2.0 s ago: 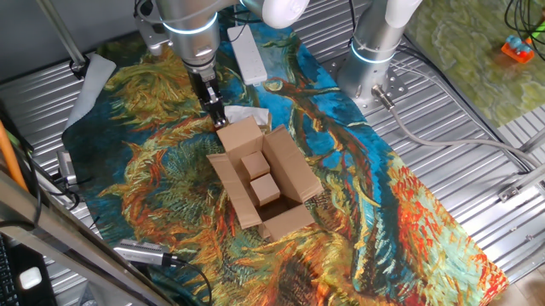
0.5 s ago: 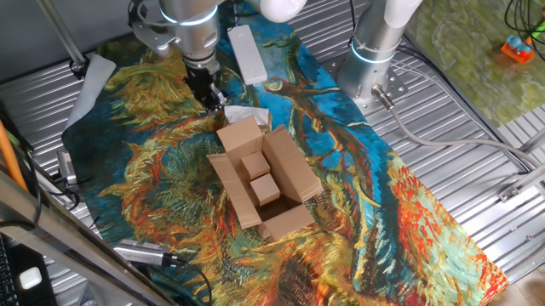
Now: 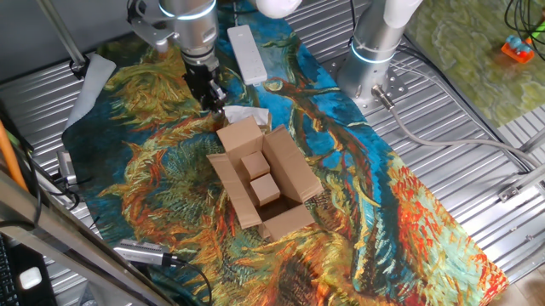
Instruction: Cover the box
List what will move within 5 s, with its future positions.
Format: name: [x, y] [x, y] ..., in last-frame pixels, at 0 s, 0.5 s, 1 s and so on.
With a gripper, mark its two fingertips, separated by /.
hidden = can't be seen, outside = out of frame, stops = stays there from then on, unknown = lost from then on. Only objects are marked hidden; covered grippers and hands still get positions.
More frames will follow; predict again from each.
gripper: [214, 115]/[209, 111] [218, 117]/[203, 106] [219, 123]/[201, 109] [219, 126]/[202, 113] [218, 125]/[204, 116] [219, 118]/[201, 109] [215, 114]/[204, 109] [210, 111]/[210, 111] [213, 112]/[213, 112] [225, 116]/[225, 116] [236, 129]/[227, 125]

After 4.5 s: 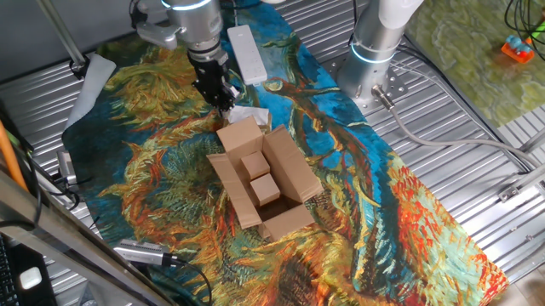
gripper: [226, 117]/[226, 117] [237, 132]/[226, 127] [243, 145]/[221, 133] [248, 159]/[223, 142] [245, 162]/[226, 147] [245, 161]/[226, 146] [247, 161]/[225, 147] [248, 161]/[224, 147] [248, 160]/[223, 148] [249, 159]/[222, 145] [251, 159]/[220, 145]

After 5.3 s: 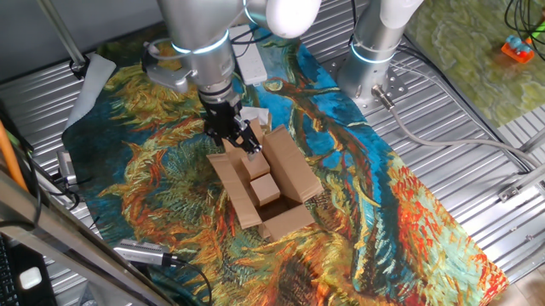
gripper: [252, 158]/[220, 145] [251, 159]/[219, 146] [259, 158]/[226, 145] [267, 159]/[240, 146] [271, 157]/[237, 142] [262, 155]/[229, 143] [256, 154]/[225, 145] [245, 155]/[214, 146] [227, 159]/[197, 152] [221, 158]/[189, 156] [219, 158]/[194, 155]

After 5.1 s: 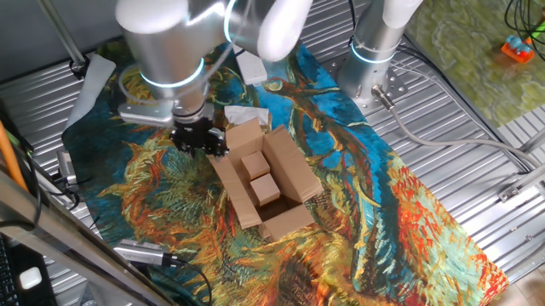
gripper: [218, 159]/[195, 156] [212, 160]/[202, 156] [207, 158]/[207, 158] [211, 135]/[211, 135] [214, 123]/[214, 123] [219, 125]/[219, 125] [227, 127]/[227, 127] [223, 133]/[223, 133] stops

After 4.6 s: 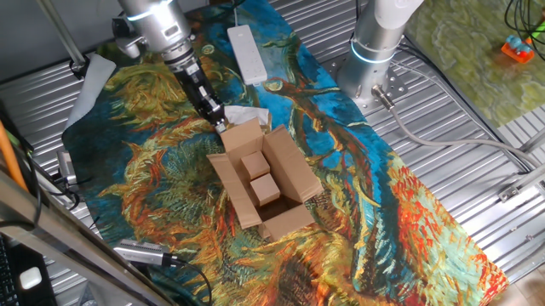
gripper: [223, 133]/[223, 133] [223, 132]/[223, 132] [223, 133]/[223, 133] [223, 133]/[223, 133] [222, 133]/[222, 133] [223, 133]/[223, 133] [222, 133]/[222, 133] [223, 133]/[223, 133] [223, 131]/[223, 131] [216, 118]/[216, 118] [224, 121]/[224, 121]

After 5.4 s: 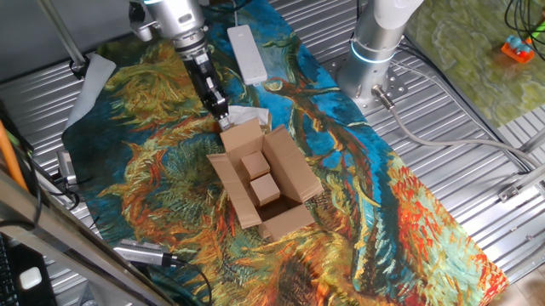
cardboard box flap: [242, 134] [242, 134] [242, 134] [242, 134] [242, 134] [242, 134] [242, 134] [242, 135] [242, 136] [244, 140] [248, 149]
gripper: [226, 128]/[226, 128] [225, 130]/[225, 130] [225, 130]/[225, 130] [225, 130]/[225, 130] [227, 129]/[227, 129] [225, 129]/[225, 129] [225, 130]/[225, 130] [225, 130]/[225, 130] [228, 129]/[228, 129] [237, 141]/[237, 141] [235, 164]/[235, 164]

